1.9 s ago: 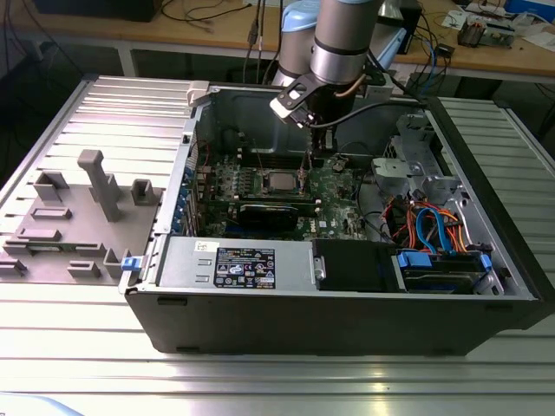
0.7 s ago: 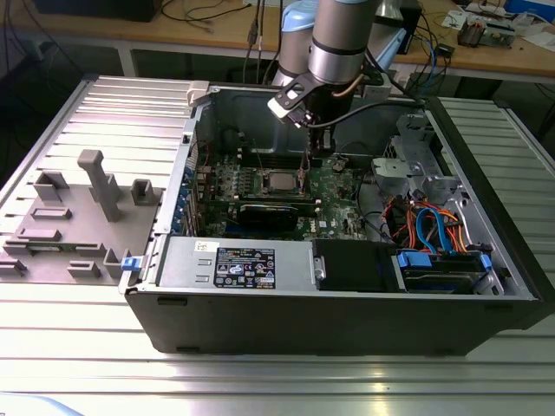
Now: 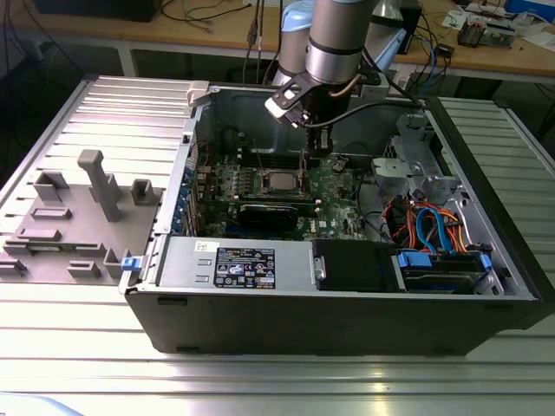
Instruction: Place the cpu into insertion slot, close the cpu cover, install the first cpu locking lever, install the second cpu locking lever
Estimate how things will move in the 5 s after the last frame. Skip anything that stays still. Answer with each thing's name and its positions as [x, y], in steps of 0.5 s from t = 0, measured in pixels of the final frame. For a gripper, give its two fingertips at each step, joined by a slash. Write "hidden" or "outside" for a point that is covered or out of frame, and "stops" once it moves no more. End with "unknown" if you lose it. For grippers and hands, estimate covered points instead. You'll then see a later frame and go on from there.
metal CPU socket cover: [302, 167] [288, 177] [283, 180] stops
gripper: [312, 165]/[312, 165] [312, 165]/[312, 165] [309, 166]/[309, 165] [297, 168]/[297, 168] [289, 171]/[289, 171] [278, 175]/[278, 175] [274, 178]/[274, 177] stops

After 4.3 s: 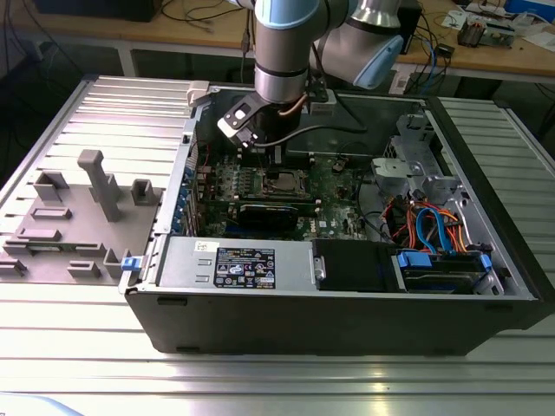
gripper: [271, 178]/[271, 178] [271, 177]/[271, 177] [271, 177]/[271, 177] [272, 177]/[272, 177] [280, 178]/[280, 177] [284, 178]/[284, 178] [285, 178]/[285, 178] [285, 178]/[285, 178] [286, 177]/[286, 177] [286, 173]/[286, 173] [287, 169]/[287, 169]

